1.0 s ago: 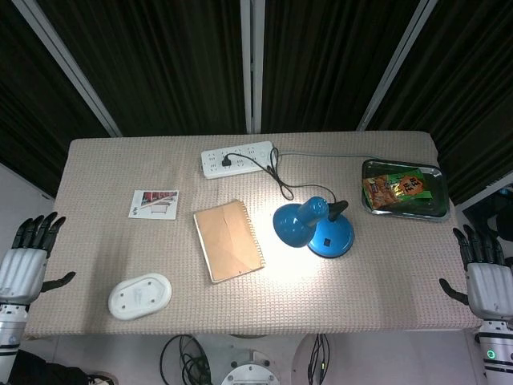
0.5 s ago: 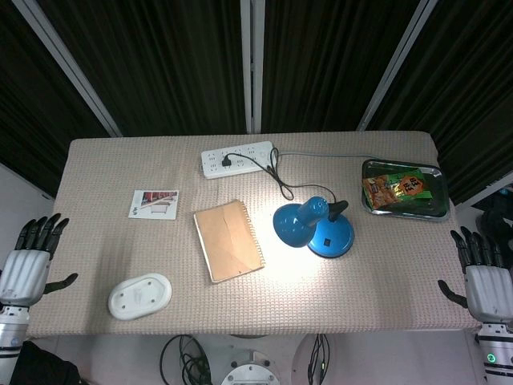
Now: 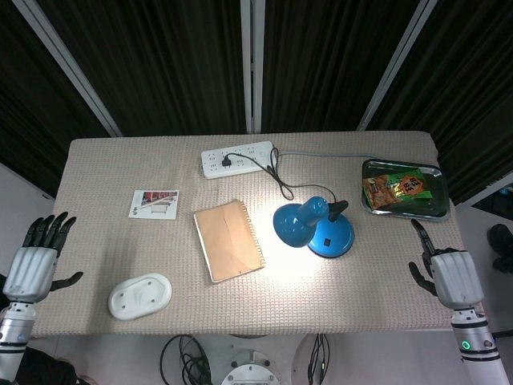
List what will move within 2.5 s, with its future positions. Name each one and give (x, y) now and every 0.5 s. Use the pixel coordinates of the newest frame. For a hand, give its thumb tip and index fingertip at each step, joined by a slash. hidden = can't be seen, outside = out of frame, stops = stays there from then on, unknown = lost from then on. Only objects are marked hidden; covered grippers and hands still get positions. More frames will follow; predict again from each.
right robot hand: (411, 264)/(413, 220) (354, 269)/(337, 238) (349, 267)/(332, 239) stops

